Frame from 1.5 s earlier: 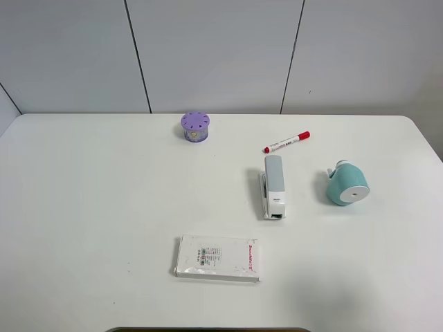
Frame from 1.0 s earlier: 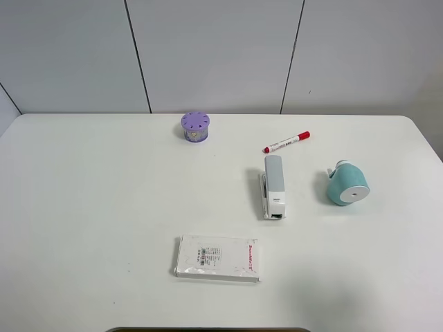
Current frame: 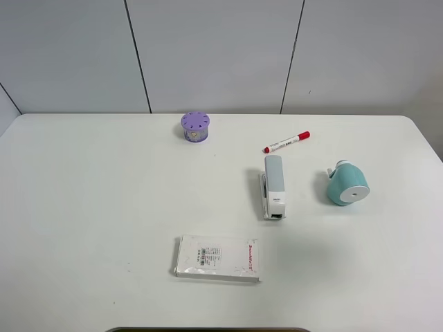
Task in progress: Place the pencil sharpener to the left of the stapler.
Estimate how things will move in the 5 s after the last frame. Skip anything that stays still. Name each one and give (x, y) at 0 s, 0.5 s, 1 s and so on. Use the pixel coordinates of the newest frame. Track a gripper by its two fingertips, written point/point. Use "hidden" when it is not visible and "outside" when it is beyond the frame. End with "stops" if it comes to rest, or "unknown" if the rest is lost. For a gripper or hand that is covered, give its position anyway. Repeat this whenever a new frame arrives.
teal pencil sharpener: (348, 184) (348, 184) (348, 184) (348, 184) (348, 184) (348, 184) (348, 184) (348, 184) (347, 184) (347, 184) (350, 175)
black robot gripper: outside outside (363, 151)/(415, 151) (340, 174)/(392, 174) (329, 181)/(377, 180) (323, 188)/(369, 186) (321, 192)/(366, 187) (326, 191)/(363, 187) (327, 191)/(363, 187) (327, 191)/(363, 187) (330, 181)/(367, 178)

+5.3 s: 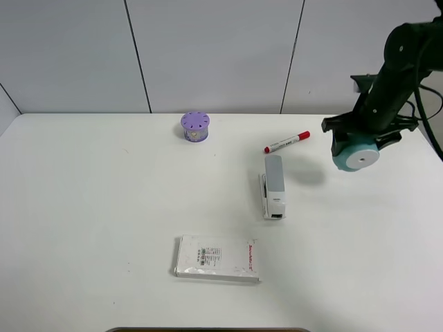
teal pencil sharpener: (355, 149) (323, 99) (279, 122) (235, 145) (218, 164) (218, 178) (220, 185) (220, 185) (220, 186) (218, 190) (218, 190)
black robot gripper: (335, 156)/(374, 153) (301, 105)/(344, 102) (259, 130)/(298, 123) (216, 154)/(252, 143) (200, 174)/(233, 162) (201, 188)/(233, 176) (204, 196)/(235, 183) (204, 196)/(235, 183) (203, 196)/(235, 183) (201, 197)/(236, 186) (202, 194)/(240, 182)

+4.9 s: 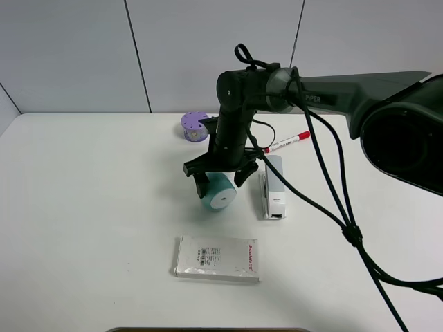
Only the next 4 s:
black robot gripper: (201, 198)/(239, 187) (205, 169)/(243, 156) (204, 95)/(251, 84) (247, 70)/(300, 58) (338, 127)/(385, 126) outside outside outside outside

